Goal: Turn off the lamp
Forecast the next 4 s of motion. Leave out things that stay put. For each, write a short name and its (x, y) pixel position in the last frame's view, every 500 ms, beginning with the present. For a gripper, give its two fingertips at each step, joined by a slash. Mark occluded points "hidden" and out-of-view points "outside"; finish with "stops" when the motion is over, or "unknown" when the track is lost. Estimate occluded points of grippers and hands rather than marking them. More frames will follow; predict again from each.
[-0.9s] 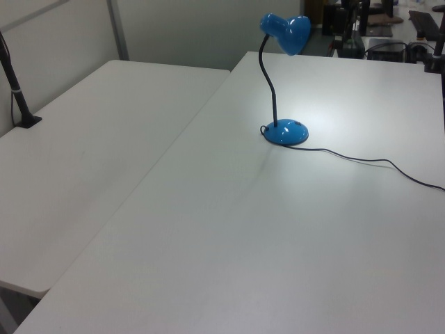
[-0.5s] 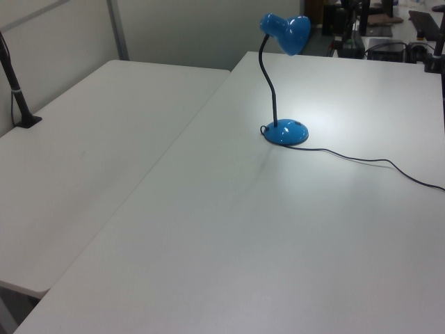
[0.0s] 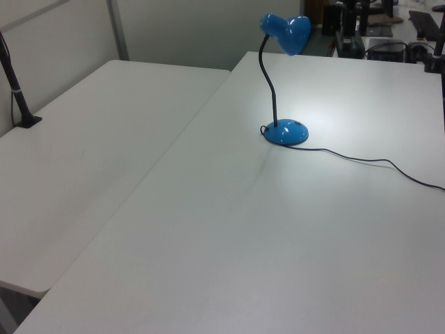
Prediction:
gripper: (344, 40)/(345, 52) (346, 69)/(349, 77) (318, 101)/(318, 101) (305, 115)/(305, 115) (301, 121)/(301, 121) (298, 122)/(298, 122) (298, 123)/(298, 123) (315, 130)/(315, 130) (350, 98)/(350, 99)

